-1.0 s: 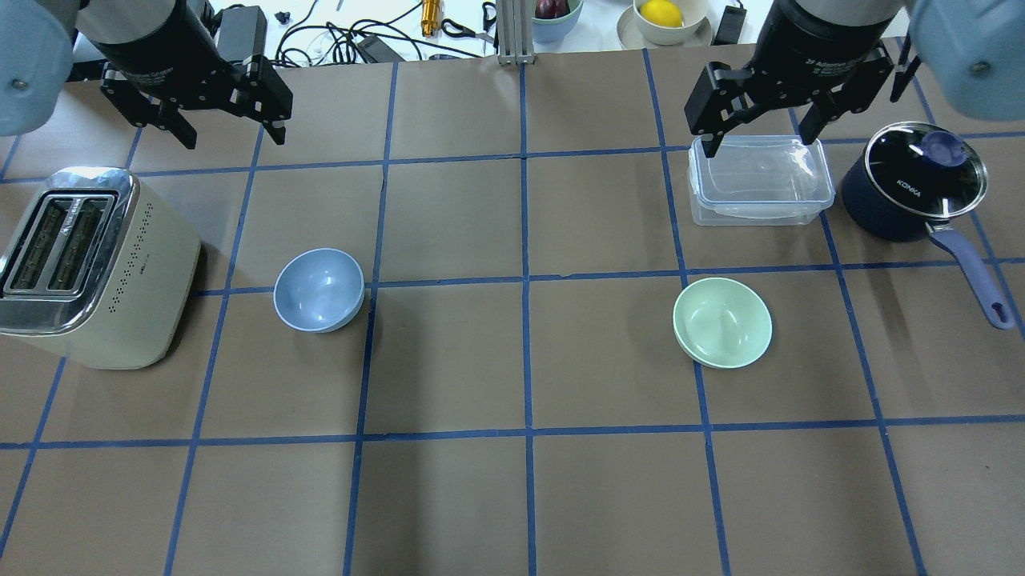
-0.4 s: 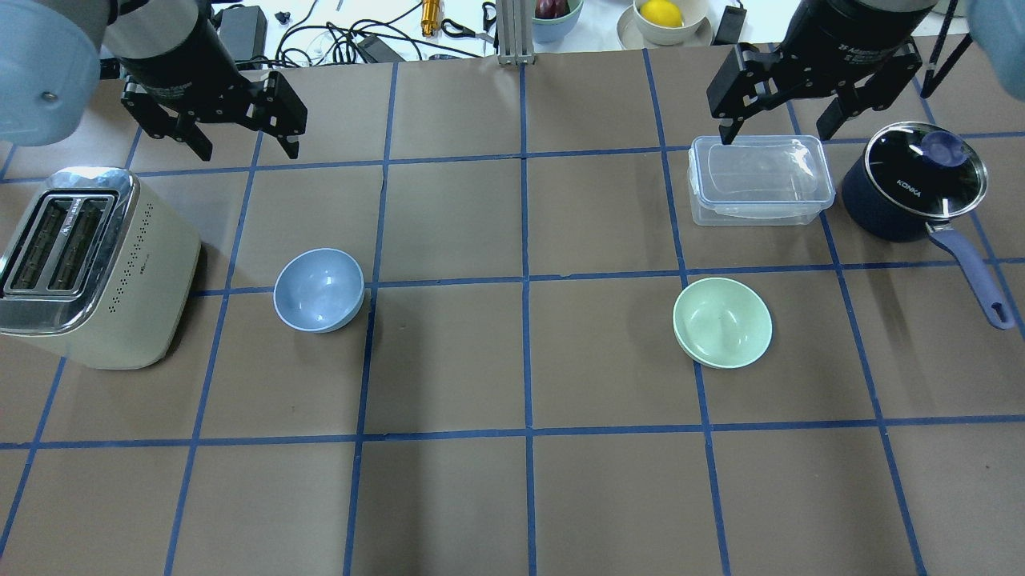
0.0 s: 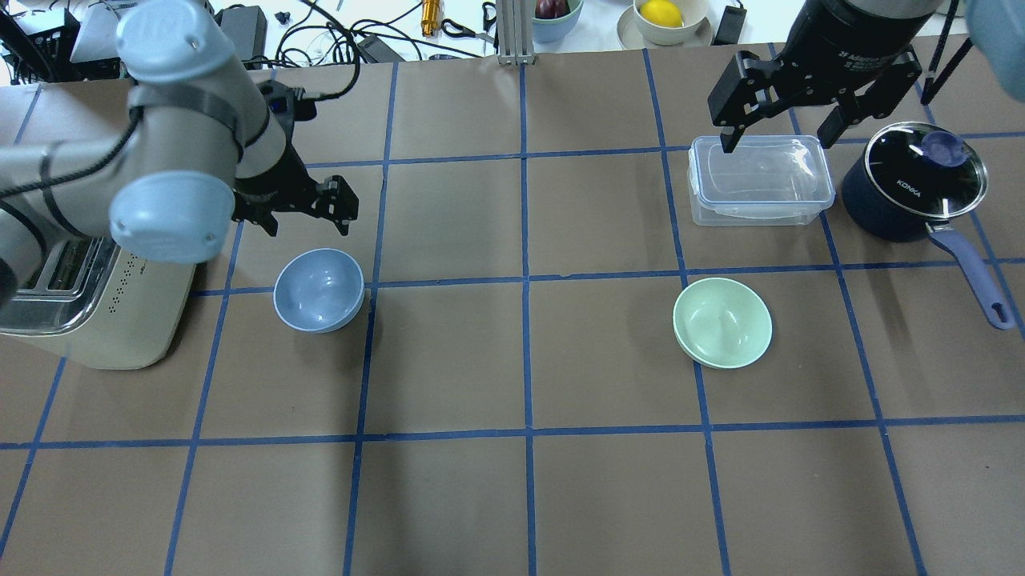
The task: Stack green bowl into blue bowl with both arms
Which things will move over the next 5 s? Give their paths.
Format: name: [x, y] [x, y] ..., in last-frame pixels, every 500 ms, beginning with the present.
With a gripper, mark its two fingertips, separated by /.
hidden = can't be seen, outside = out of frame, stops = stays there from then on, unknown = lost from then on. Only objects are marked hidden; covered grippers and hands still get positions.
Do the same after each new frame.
blue bowl: [319, 290] [319, 290] [319, 290] [364, 273] [436, 270] [488, 279] [515, 283] stops
green bowl: [722, 322] [722, 322] [722, 322] [722, 322] [724, 316] [728, 304] [699, 280] [634, 243] [564, 234] [510, 256] [513, 269]
robot's left gripper: [277, 228]/[342, 226] [335, 300]/[391, 301] [359, 290]/[388, 291] [397, 270]/[401, 270] [509, 267]/[512, 267] [541, 279]/[545, 278] [540, 241]/[569, 236] [393, 175]/[457, 174] [260, 161]/[336, 157] [245, 162]/[324, 158] [247, 162]/[326, 158]
robot's right gripper: [727, 147]/[816, 144] [721, 230]/[799, 229] [716, 270]/[783, 269] [723, 286]/[785, 284] [723, 314]/[774, 313] [752, 317]/[761, 317] [775, 278]/[779, 278] [718, 240]/[722, 240] [588, 243]/[592, 244] [550, 269]/[554, 270] [549, 262]/[565, 264]

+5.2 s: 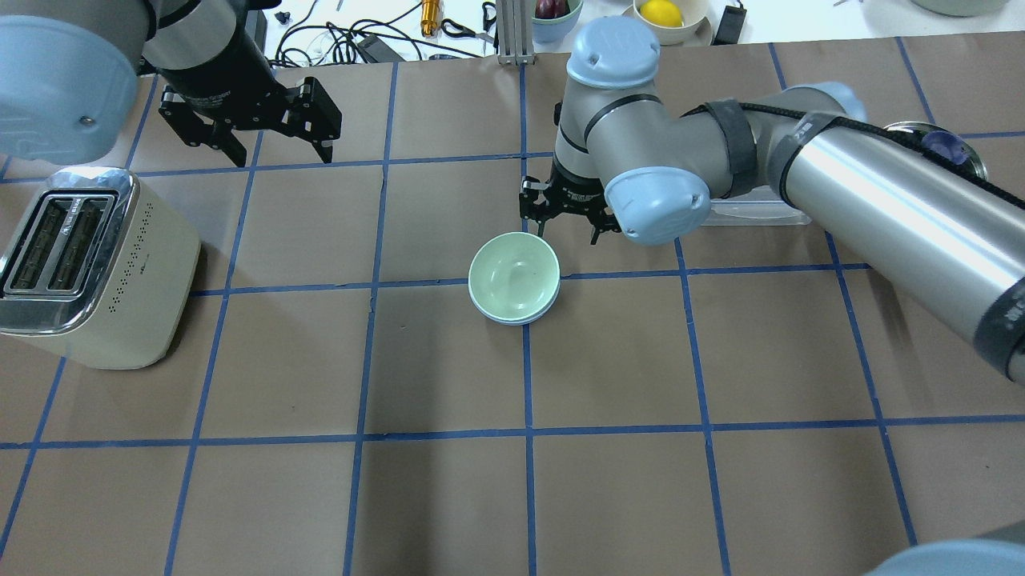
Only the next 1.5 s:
robot's right gripper: [549, 235]/[587, 241] [570, 163]/[647, 169] [602, 183]/[691, 183] [649, 193]/[742, 195]

